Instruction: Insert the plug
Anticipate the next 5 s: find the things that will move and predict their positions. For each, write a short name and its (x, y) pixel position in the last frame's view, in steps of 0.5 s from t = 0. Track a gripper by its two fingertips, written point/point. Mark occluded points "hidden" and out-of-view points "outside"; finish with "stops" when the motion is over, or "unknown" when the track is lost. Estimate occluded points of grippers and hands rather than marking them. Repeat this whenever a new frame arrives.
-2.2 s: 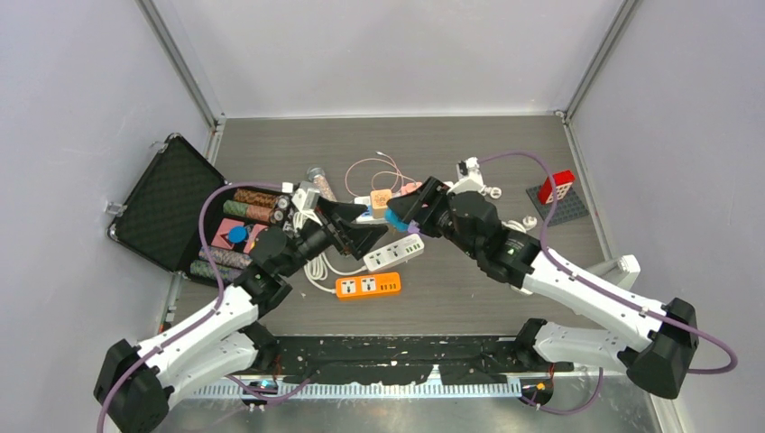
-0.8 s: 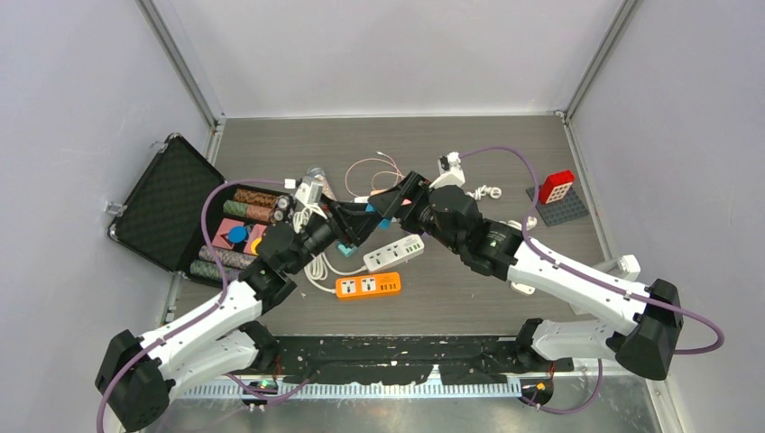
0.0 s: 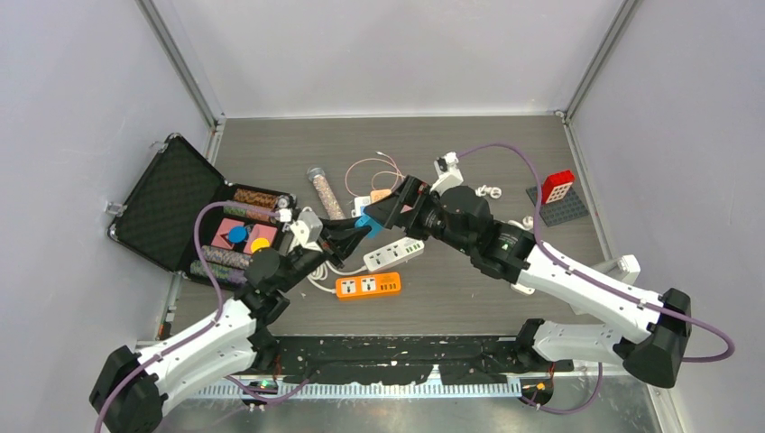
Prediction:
blue plug adapter: (369, 226) (366, 228) (364, 231) hidden hidden hidden hidden hidden hidden (441, 222) (441, 222)
robot's left gripper: (365, 221)/(368, 224) (361, 223)/(364, 227) (356, 217)/(368, 235) (323, 207)/(355, 230) (315, 216)/(348, 233) stops
robot's right gripper: (366, 209)/(391, 218) (357, 216)/(378, 225) (361, 219)/(377, 224) (403, 202)/(427, 204) (424, 209)/(449, 208) (430, 214)/(455, 214) (428, 213)/(453, 213) (428, 215)/(452, 214) (426, 214)/(451, 213) (424, 210)/(459, 208) (485, 218)/(517, 234)

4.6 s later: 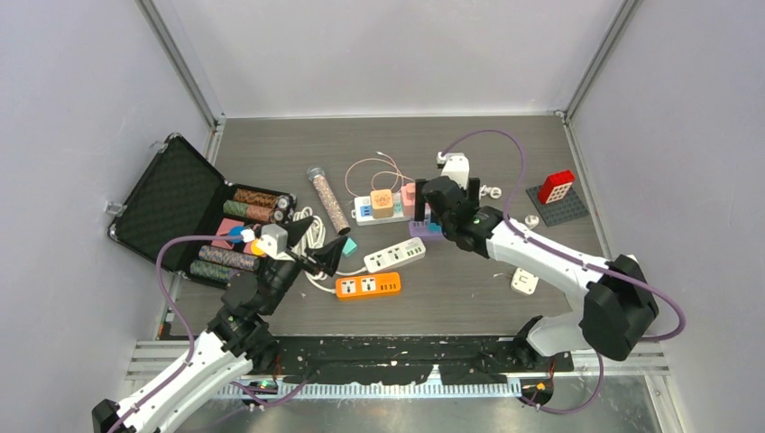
white plug adapter: (524, 281) (524, 281) (524, 281) (493, 273) (472, 264) (470, 263) (438, 245) (397, 232) hidden hidden hidden
robot's left gripper: (313, 217)/(345, 234) (313, 219)/(345, 234) (314, 221)/(346, 236) (315, 222)/(347, 237) (316, 223)/(348, 237) (317, 222)/(349, 237) (325, 222)/(355, 235) (352, 230)/(374, 240) (362, 231)/(374, 235) (361, 227)/(372, 230) (365, 227)/(368, 227)
robot's right gripper: (425, 204)/(461, 203) (500, 233)/(531, 254) (516, 264)/(540, 289) (483, 263)/(506, 275) (452, 258)/(485, 260) (459, 256)/(481, 257) (429, 242)/(451, 240) (379, 222)/(400, 217) (369, 212)/(390, 208) (361, 218)/(381, 212) (355, 219)/(381, 214)

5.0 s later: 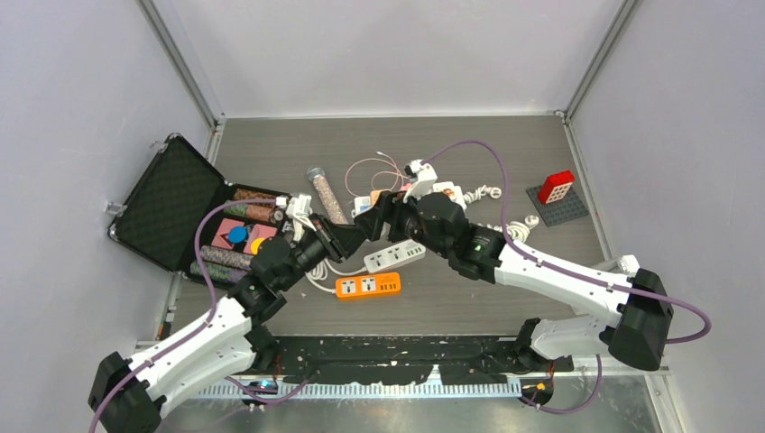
white plug adapter: hidden (362, 222) (356, 228) (350, 233) (348, 235) (345, 237) (344, 238) (350, 230) (356, 222) hidden hidden
robot's left gripper: (365, 227)/(368, 227) (361, 227)/(362, 229) (353, 227)/(355, 230) (349, 235)/(350, 238) (345, 237)/(347, 240) (346, 238)/(348, 241) (346, 238)/(348, 241) (337, 228)/(345, 239) (313, 224)/(323, 233) (298, 223)/(313, 230) (295, 222)/(317, 229)
robot's right gripper: (356, 219)/(380, 214) (361, 211)/(387, 214) (353, 213)/(371, 225) (346, 216)/(357, 229) (347, 220)/(353, 228) (350, 227)/(357, 229) (350, 228)/(358, 228) (350, 224)/(360, 224) (366, 206)/(382, 206) (386, 229)/(410, 222) (388, 241)/(410, 233)

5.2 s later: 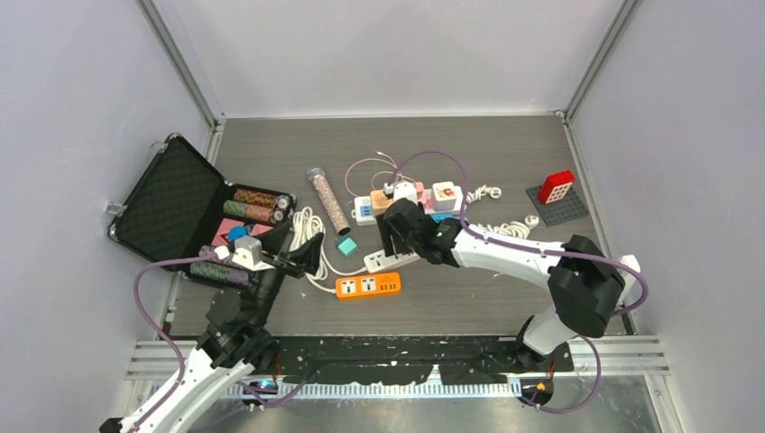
robot's left gripper: (291, 221)/(321, 230) (290, 224)/(321, 233) (287, 227)/(318, 235) (289, 232)/(320, 239) (290, 234)/(321, 240) (289, 235)/(320, 240) (289, 235)/(320, 240) (289, 236)/(320, 241) (305, 241)/(335, 244) (324, 250)/(347, 251) (322, 247)/(345, 248)
robot's right gripper: (387, 243)/(409, 234) (385, 239)/(407, 231) (384, 241)/(407, 231) (382, 239)/(404, 230) (382, 243)/(405, 234) (382, 244)/(405, 236) (385, 251)/(408, 245) (388, 264)/(411, 257) (395, 265)/(427, 252) (397, 254)/(412, 249) (392, 259)/(415, 250)

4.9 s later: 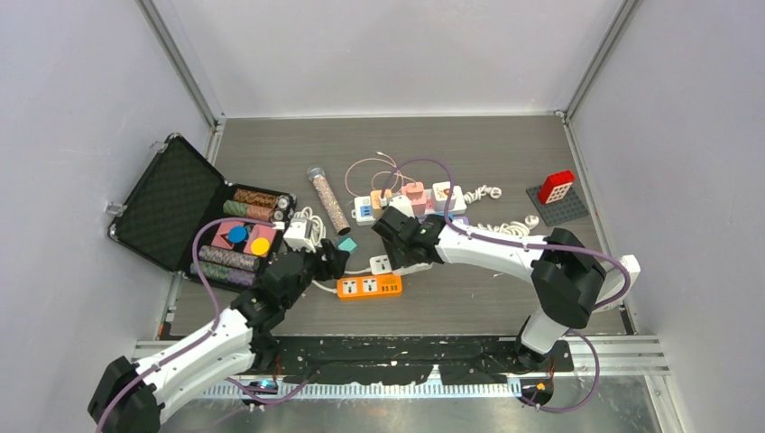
white plug adapter: (404, 264) (404, 264) (404, 264) (416, 263) (430, 267) stops
teal cube plug: (348, 246) (348, 246) (348, 246) (348, 245) (358, 242) (357, 245) hidden hidden (365, 238) (384, 217) (383, 212)
small white power strip: (402, 262) (402, 262) (402, 262) (415, 263) (430, 266) stops
robot's left gripper: (324, 248)/(347, 250) (296, 239)/(318, 237) (292, 243)/(315, 240) (298, 246)/(322, 243) (304, 246)/(328, 244) (295, 242)/(320, 239) (292, 243)/(318, 240) (291, 242)/(318, 241) (301, 236)/(327, 241) (343, 231)/(364, 246) (356, 212)/(382, 225)
robot's right gripper: (397, 260)/(414, 254) (374, 266)/(400, 245) (372, 267)/(392, 247) (384, 260)/(399, 248) (397, 263)/(414, 247) (368, 249)/(381, 231) (356, 243)/(364, 230) (364, 242)/(371, 231) (363, 236)/(375, 233) (386, 210)/(391, 222) (384, 206)/(387, 220)

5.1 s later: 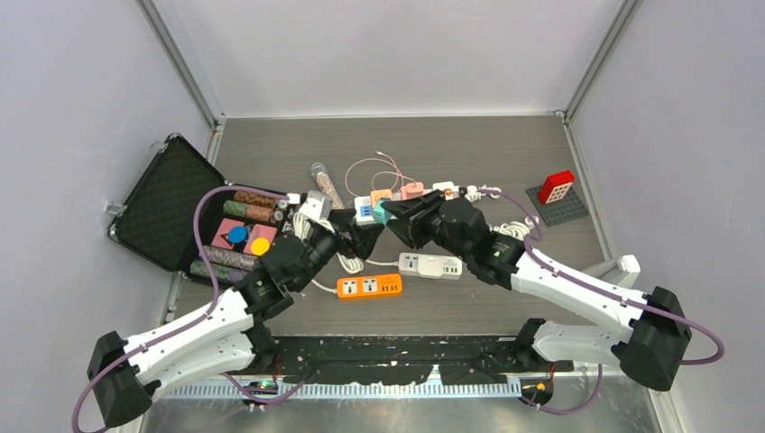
teal cube plug: (382, 212) (375, 207) (374, 208) (365, 228) hidden hidden hidden hidden hidden hidden hidden
robot's left gripper: (356, 210)/(382, 222) (364, 204)/(386, 212) (377, 207)/(383, 210) (361, 229)/(368, 234) (364, 265)/(366, 273) (363, 277)/(364, 284) (370, 272)/(370, 279) stops
robot's right gripper: (384, 206)/(386, 220) (381, 204)/(383, 218) (378, 208)/(381, 222) (408, 215)/(420, 235) (450, 231)/(476, 238) (468, 238)/(497, 244) (479, 236)/(508, 243) stops

